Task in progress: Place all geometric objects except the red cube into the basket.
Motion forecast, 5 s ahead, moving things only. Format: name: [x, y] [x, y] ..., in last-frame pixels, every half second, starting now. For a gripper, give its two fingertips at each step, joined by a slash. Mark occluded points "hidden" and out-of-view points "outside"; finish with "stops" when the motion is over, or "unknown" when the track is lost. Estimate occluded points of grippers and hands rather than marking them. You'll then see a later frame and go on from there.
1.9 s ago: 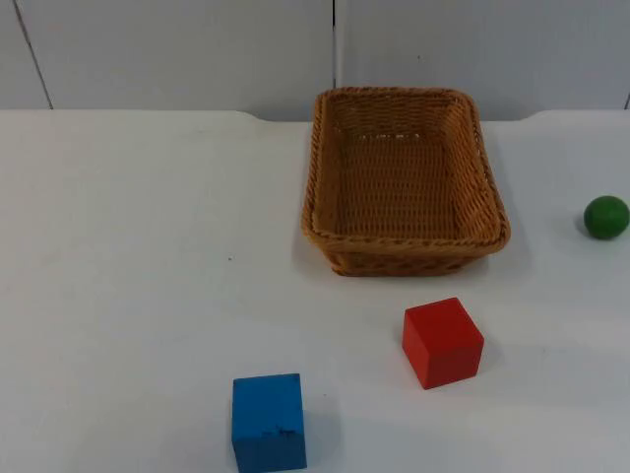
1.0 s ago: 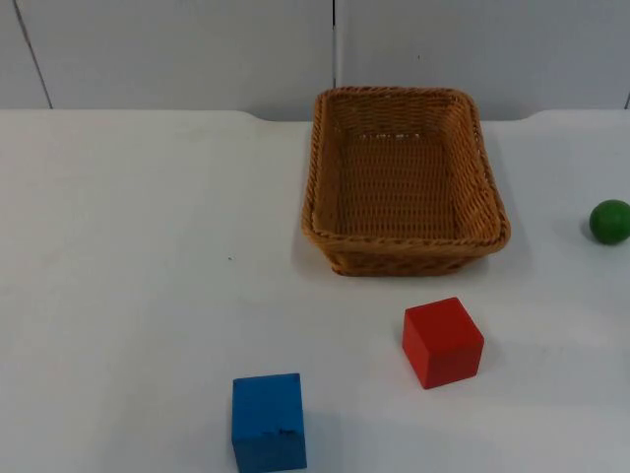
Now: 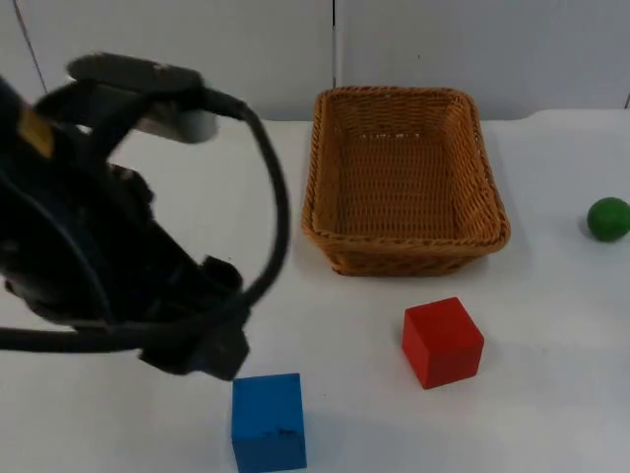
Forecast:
blue cube: [269, 423] [269, 423] [269, 423] [315, 318] [362, 213] [396, 136] [382, 173] [376, 188] stops
left gripper: [229, 375]/[143, 320] [248, 471]/[231, 373] [269, 471]/[256, 390] [323, 353]/[297, 290] [378, 233]/[338, 190] [418, 144]/[369, 117] [401, 181]/[359, 157] [406, 194]/[343, 164] [430, 144]/[339, 118] [376, 132]/[282, 108] [268, 167]/[183, 135]

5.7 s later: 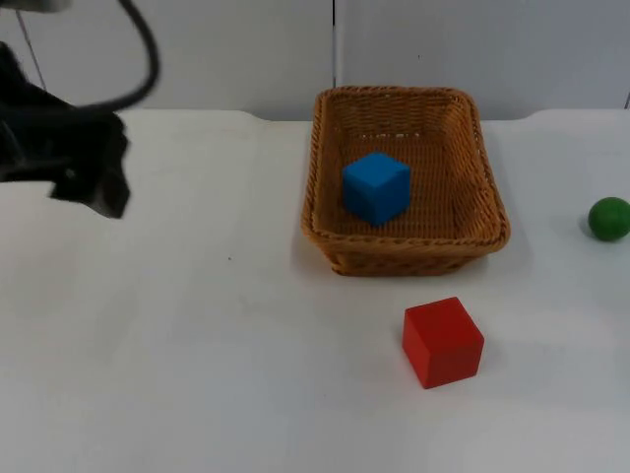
green ball: [610, 219] [610, 219] [610, 219] [610, 219] [610, 219] [610, 219] [617, 156] [595, 37] [454, 46] [438, 101] [421, 156]
left gripper: [117, 215]/[44, 172] [30, 176]/[0, 145] [2, 161]/[0, 132] [3, 161]/[0, 132] [4, 157]/[0, 128] [4, 157]/[0, 127] [5, 156]/[0, 127] stops
right gripper: outside outside outside outside [562, 225]/[628, 196] [573, 226]/[628, 204] [593, 160]/[628, 146] [575, 40]/[599, 26] [429, 48]/[475, 32] [405, 89]/[461, 73] [380, 131]/[448, 114]

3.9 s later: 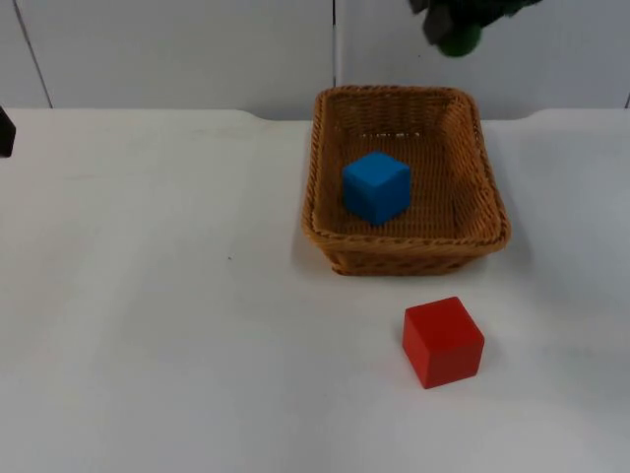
green ball: [458, 34] [441, 90] [425, 145] [439, 162] stops
right gripper: [434, 39]/[477, 24] [410, 81]/[464, 65] [385, 123]/[451, 106] [389, 43]/[465, 30] outside outside outside outside outside outside outside

